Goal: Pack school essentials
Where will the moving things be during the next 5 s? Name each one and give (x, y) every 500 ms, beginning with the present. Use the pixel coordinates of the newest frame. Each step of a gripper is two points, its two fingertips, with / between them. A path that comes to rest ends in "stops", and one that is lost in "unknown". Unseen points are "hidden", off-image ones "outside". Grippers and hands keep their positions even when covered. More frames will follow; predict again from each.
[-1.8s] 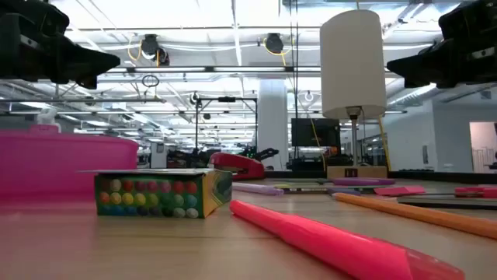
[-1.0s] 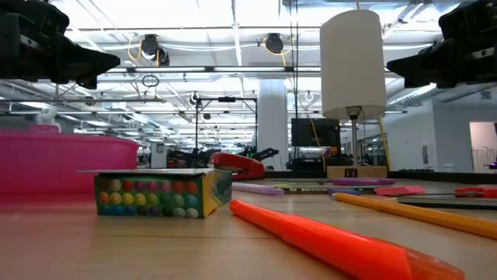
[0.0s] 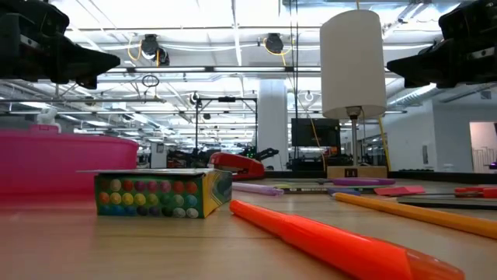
robot's left gripper: (117, 60)/(115, 59) (117, 60)/(115, 59) (117, 60)/(115, 59) (117, 60)/(115, 59) (117, 60)/(115, 59) (117, 60)/(115, 59) (117, 60)/(115, 58) (116, 50)/(114, 49) (110, 22)/(108, 20) (119, 46)/(117, 44) (128, 44)/(126, 41)
robot's right gripper: (391, 76)/(391, 76) (391, 76)/(391, 76) (391, 76)/(391, 76) (391, 76)/(391, 76) (391, 76)/(391, 76) (388, 69)/(388, 69) (375, 36)/(375, 36) (329, 36)/(329, 36) (303, 88)/(304, 89) (268, 135)/(272, 138) (267, 169)/(272, 168)

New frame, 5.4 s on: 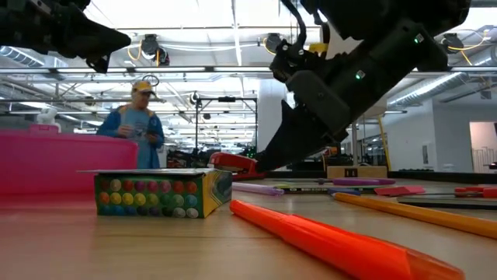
lavender pen: (247, 187) (249, 187) (249, 187) (240, 160) (232, 133) (176, 51) (95, 38) (48, 98) hidden hidden hidden
robot's left gripper: (129, 41)/(127, 39) (129, 39)/(127, 37) (130, 37)/(128, 35) (130, 37)/(127, 35) (130, 37)/(127, 35) (132, 40)/(131, 38) (134, 32)/(132, 30) (134, 31)/(133, 28) (135, 31)/(133, 28) (134, 31)/(133, 29) (135, 54)/(134, 52)
robot's right gripper: (258, 173)/(266, 171) (262, 193)/(270, 190) (264, 198)/(270, 196) (268, 197)/(269, 197) (257, 152)/(258, 152) (196, 40)/(197, 42) (132, 44)/(134, 46) (84, 113)/(86, 115) (96, 146)/(97, 147) (95, 151)/(103, 152) (116, 148)/(124, 151)

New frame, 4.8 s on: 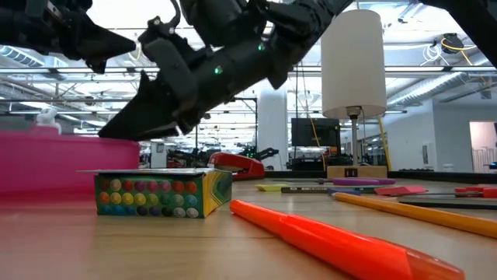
black pencil with white lettering: (346, 191) (346, 191) (346, 191) (346, 191) (346, 191) (346, 191) (342, 190) (334, 176) (227, 78) (96, 44) (41, 94)
pink eraser: (400, 191) (400, 191) (400, 191) (400, 191) (400, 191) (400, 191) (400, 191) (415, 192) stops
robot's left gripper: (135, 47)/(134, 45) (134, 62)/(133, 60) (134, 64)/(133, 62) (134, 63)/(133, 61) (131, 78)/(130, 77) (132, 90)/(131, 88) (135, 82)/(134, 80) (135, 82)/(134, 80) (138, 73)/(137, 72) (141, 62)/(139, 60) (142, 56)/(140, 55)
robot's right gripper: (105, 140)/(114, 144) (123, 154)/(130, 157) (177, 95)/(180, 106) (348, 138)/(340, 142) (409, 181)/(400, 182) (415, 191)/(406, 192) (412, 203)/(411, 202) (392, 173)/(391, 173) (290, 65)/(289, 65) (163, 61)/(163, 61) (103, 112)/(104, 113)

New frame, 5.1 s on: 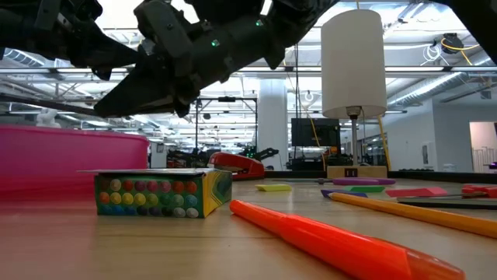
black pencil with white lettering: (37, 103) (40, 114) (46, 134) hidden hidden hidden hidden hidden hidden hidden hidden
plain dark pencil: (464, 204) (464, 204) (464, 204) (464, 204) (464, 204) (464, 204) (464, 204) (464, 204) (468, 205) (467, 199) (408, 161)
robot's right gripper: (102, 114)/(102, 114) (102, 121)/(103, 122) (113, 134)/(116, 136) (165, 54)/(166, 64) (344, 58)/(334, 69) outside/(478, 132) outside outside outside outside (464, 148)/(461, 149)

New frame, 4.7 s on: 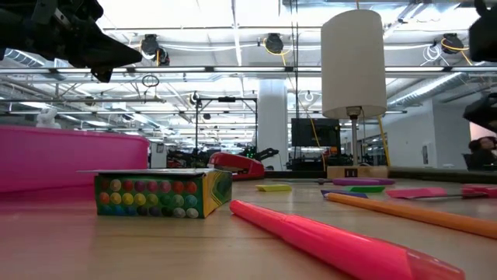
plain dark pencil: (455, 176) (367, 147) (309, 127) (293, 120) (287, 116) (280, 110) (276, 103) (240, 93) (160, 88) (75, 87) hidden
robot's left gripper: (140, 56)/(139, 54) (141, 53)/(140, 51) (187, 46)/(182, 36) (246, 65)/(243, 57) (259, 94)/(257, 88) (254, 100)/(252, 98) (248, 105)/(247, 105) (225, 105)/(225, 104) (120, 87)/(119, 87) (27, 80)/(26, 80) outside
robot's right gripper: outside (397, 139)/(396, 140) (338, 133)/(337, 134) (328, 128)/(328, 129) (319, 125)/(319, 126) (311, 118)/(310, 119) (303, 108)/(302, 109) (304, 94)/(301, 100) (330, 82)/(323, 92) (326, 78)/(318, 87) (326, 77)/(318, 87)

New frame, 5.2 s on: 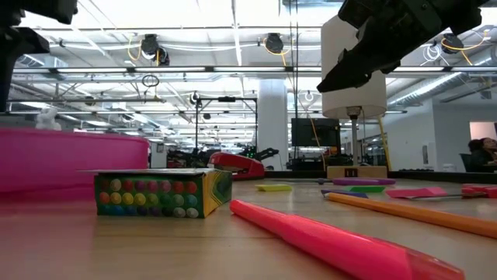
robot's left gripper: outside (58, 97)/(47, 94) (170, 54)/(166, 54) (190, 100)/(187, 100) (180, 86)/(172, 84) (171, 58)/(163, 53) (168, 54)/(160, 47) (173, 47)/(164, 40) (163, 39)/(151, 30) (156, 19)/(147, 11) outside
robot's right gripper: (326, 77)/(318, 87) (328, 66)/(319, 79) (354, 82)/(343, 96) (387, 106)/(374, 124) (405, 154)/(382, 160) (411, 172)/(393, 170) (428, 179)/(411, 178) (407, 168)/(395, 169) (398, 165)/(390, 168) (398, 165)/(393, 172) (399, 176)/(392, 177)

